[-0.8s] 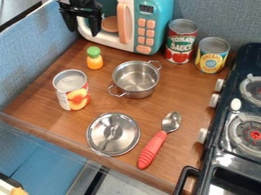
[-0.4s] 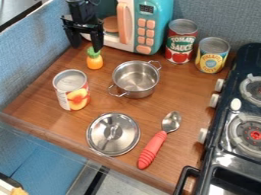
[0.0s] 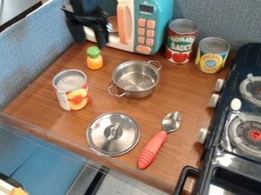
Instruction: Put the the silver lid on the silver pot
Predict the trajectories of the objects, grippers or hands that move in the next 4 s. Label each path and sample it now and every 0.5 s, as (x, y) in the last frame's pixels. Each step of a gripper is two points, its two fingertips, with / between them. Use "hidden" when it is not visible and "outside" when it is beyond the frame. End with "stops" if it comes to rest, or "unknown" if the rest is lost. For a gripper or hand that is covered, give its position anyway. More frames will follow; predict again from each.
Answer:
silver lid: (113, 134) (113, 134) (113, 134) (113, 134) (114, 134) (115, 133) (118, 122) (124, 100) (130, 77)
black robot gripper: (80, 42)/(101, 48) (100, 85)/(120, 96) (104, 111)/(124, 127) (96, 126)/(115, 143) (99, 132)/(111, 142) (105, 135)/(110, 139) (109, 124)/(113, 127) (116, 102)/(120, 105) (122, 81)/(127, 82)

